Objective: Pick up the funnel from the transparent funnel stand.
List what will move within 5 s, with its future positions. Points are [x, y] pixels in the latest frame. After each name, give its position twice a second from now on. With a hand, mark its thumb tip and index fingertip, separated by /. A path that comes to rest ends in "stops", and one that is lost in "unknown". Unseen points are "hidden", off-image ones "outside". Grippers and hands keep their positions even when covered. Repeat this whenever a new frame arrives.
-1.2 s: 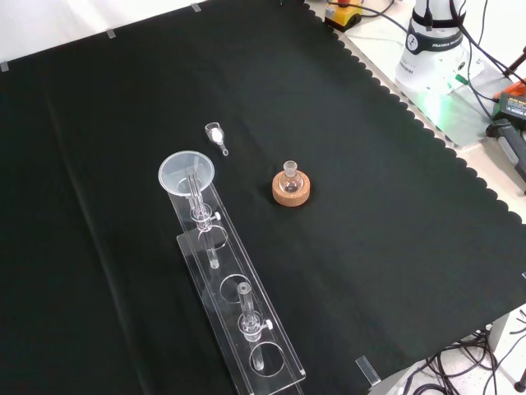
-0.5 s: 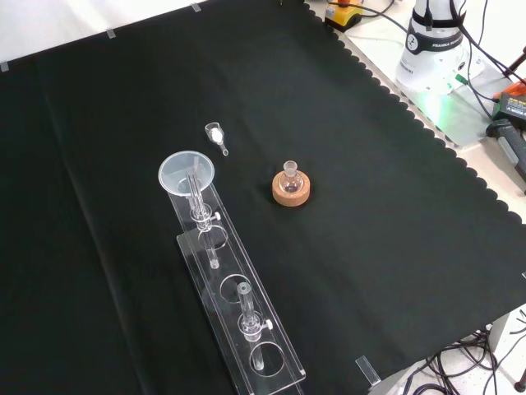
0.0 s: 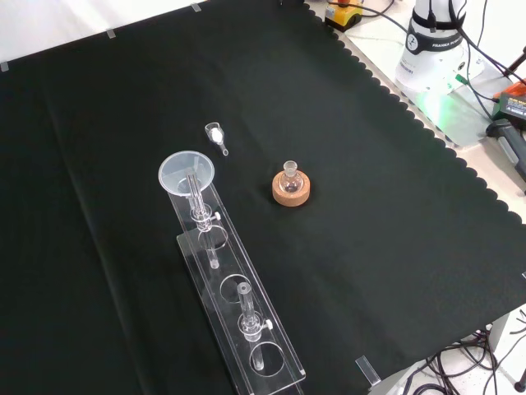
translucent plastic funnel: [188, 180] [188, 180] [188, 180] [188, 180] [188, 180] [188, 180] [188, 180] [189, 180] [194, 177] [200, 171] [216, 147]
transparent acrylic funnel stand: [237, 291] [237, 291] [237, 291] [237, 291] [237, 291] [237, 291] [237, 291] [237, 291] [242, 290] [246, 289] [248, 280]
five-fingered robot hand: outside outside outside [219, 70]/[143, 64] [208, 115]/[132, 113] [207, 159]/[133, 160] [213, 174]/[142, 176] [218, 180]/[146, 181] [234, 200]/[159, 199] [229, 198]/[163, 193] [237, 177]/[186, 161]

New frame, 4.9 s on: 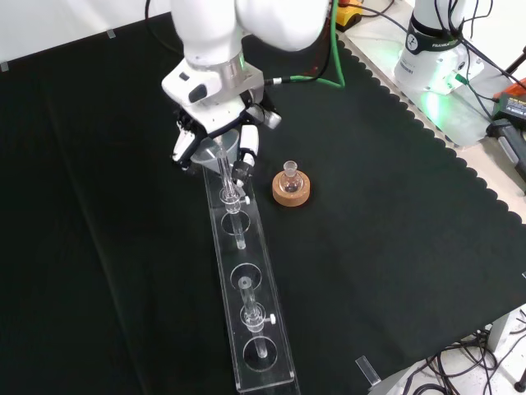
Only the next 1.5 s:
translucent plastic funnel: [216, 152] [216, 125] [229, 95] [245, 35]
five-fingered robot hand: [238, 182]/[187, 168] [231, 155]/[182, 135] [241, 127]/[191, 100] [256, 65]/[205, 34]

